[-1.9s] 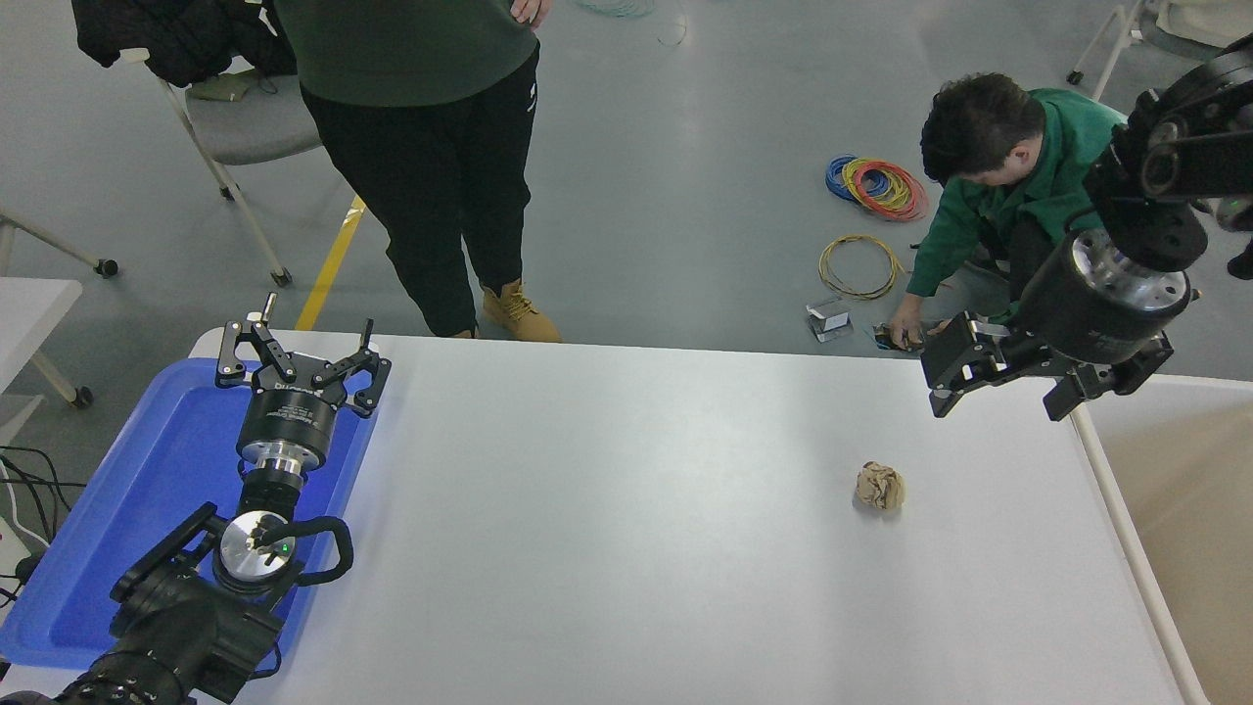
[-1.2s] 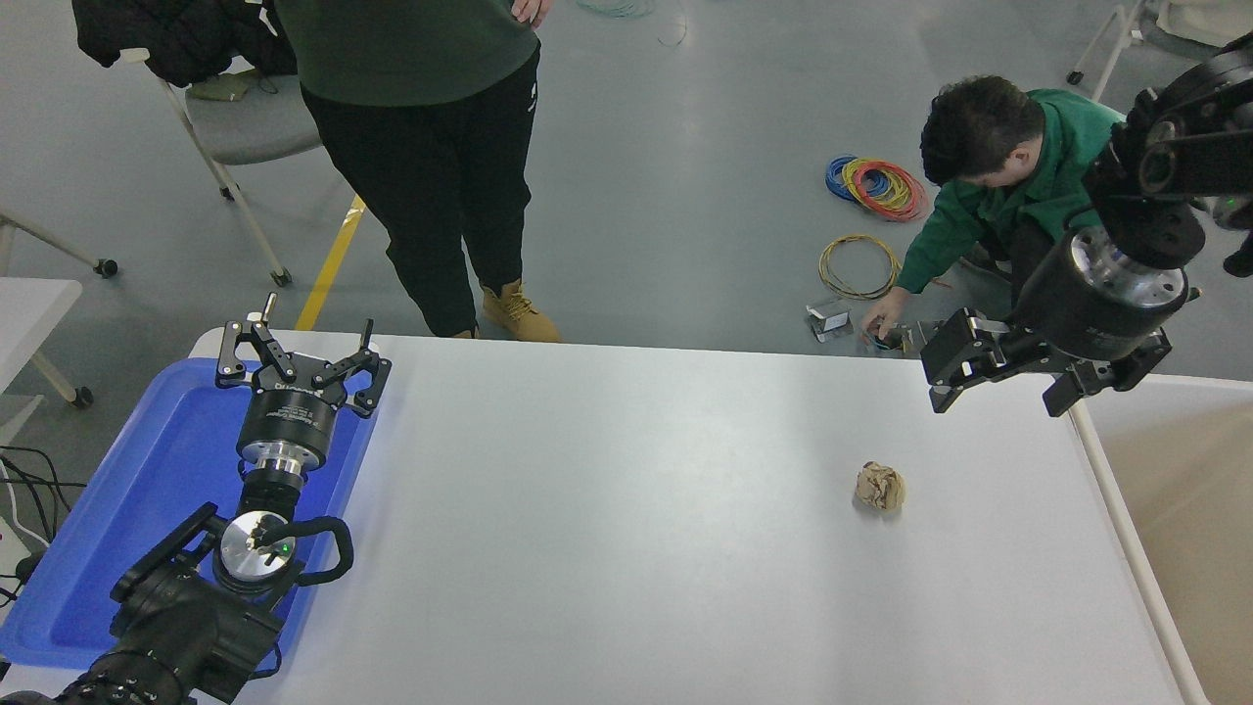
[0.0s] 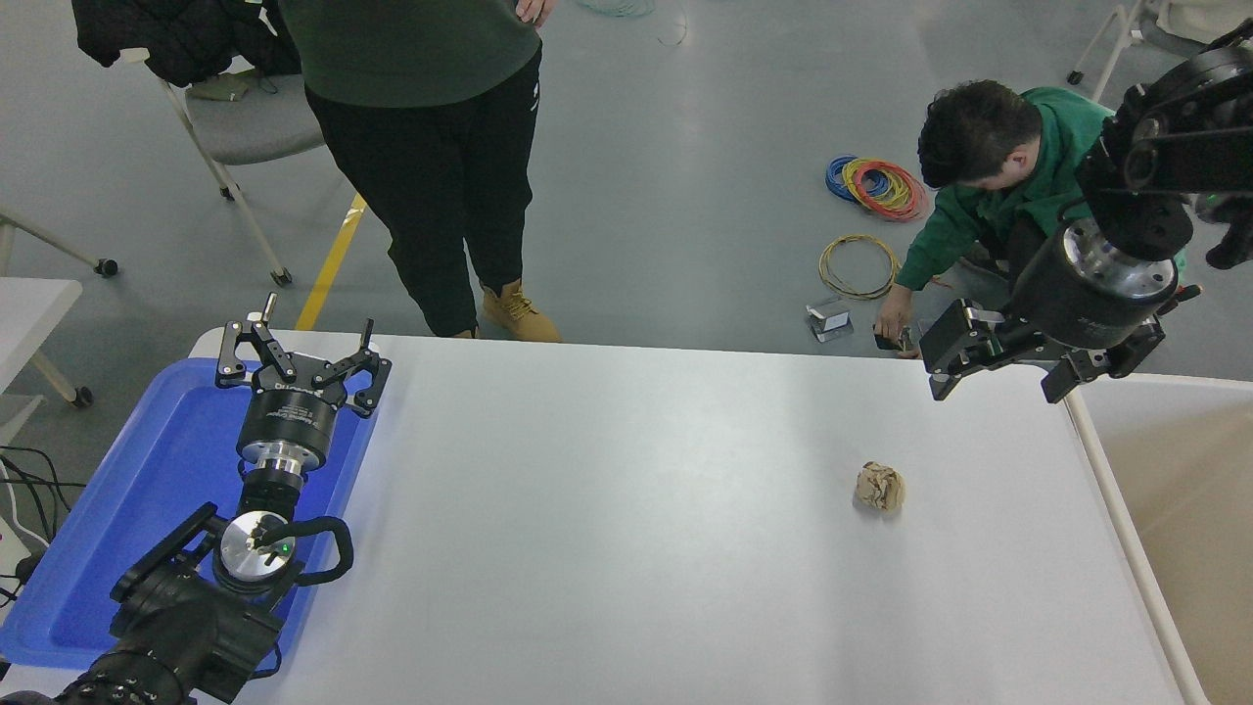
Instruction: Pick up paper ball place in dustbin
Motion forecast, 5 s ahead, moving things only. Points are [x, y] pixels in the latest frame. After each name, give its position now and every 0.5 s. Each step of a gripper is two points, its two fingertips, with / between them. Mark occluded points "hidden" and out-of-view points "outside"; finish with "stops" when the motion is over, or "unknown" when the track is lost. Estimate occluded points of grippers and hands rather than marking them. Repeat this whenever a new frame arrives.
crumpled brown paper ball: [879, 488] [879, 488] [879, 488] [879, 488] [879, 488] [879, 488] [878, 489] [874, 493] [874, 492] [897, 468] [971, 390]
robot's right gripper: [942, 388]/[1047, 391] [940, 387]/[1043, 391] [940, 389]/[1043, 395] [937, 379]/[1031, 383] [889, 399]/[970, 404] [858, 432]/[933, 438] [841, 451]/[912, 456] [838, 475]/[889, 475] [863, 480]/[863, 480] [885, 453]/[885, 453] [963, 378]/[963, 378]

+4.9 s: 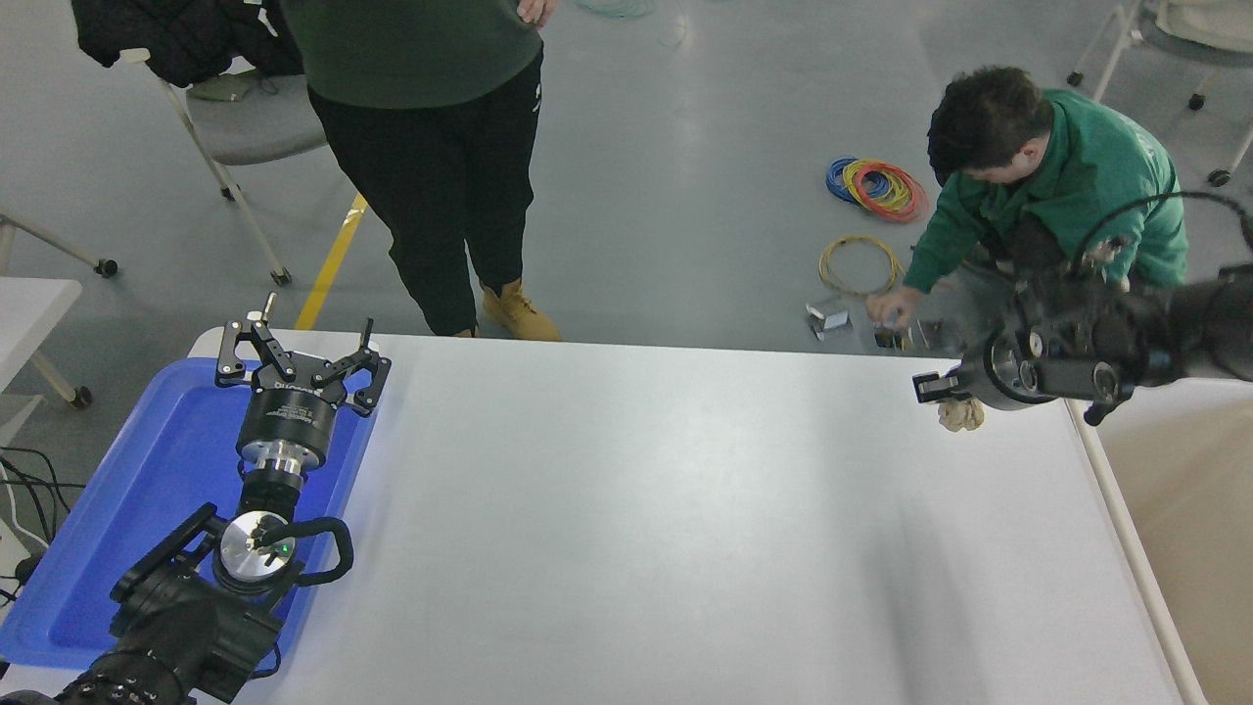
crumpled brown paper ball: [959, 407] [1019, 320] [1048, 296] [1155, 311] hidden hidden hidden [1245, 527] [1243, 527] hidden hidden
robot's right gripper: [949, 398]/[949, 398] [1011, 299]/[1011, 299] [1038, 262]/[1038, 262] [1133, 284]/[1133, 284] outside outside outside outside [1250, 496]/outside [1242, 480]/outside [1221, 400]/outside

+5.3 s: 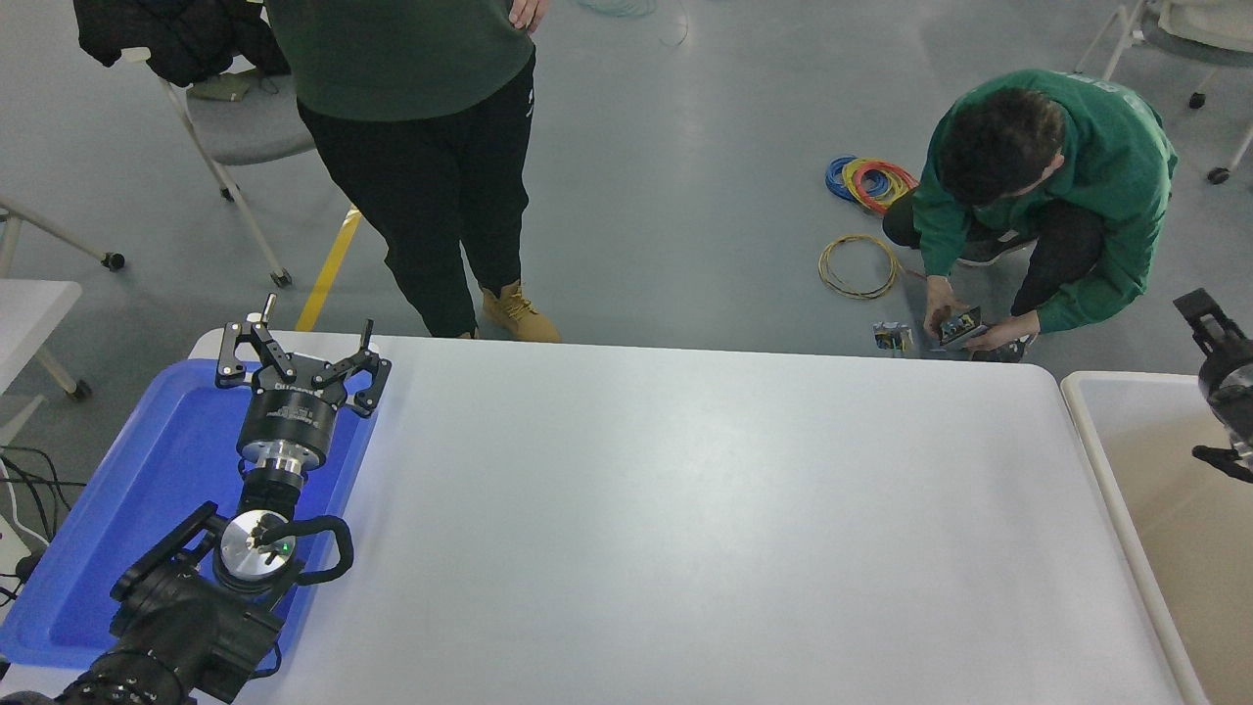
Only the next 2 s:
robot's right gripper: [1206, 311]/[1250, 380] [1125, 189]/[1097, 265] [1106, 216]/[1043, 278] [1039, 275]/[969, 325] [1029, 271]/[964, 321]

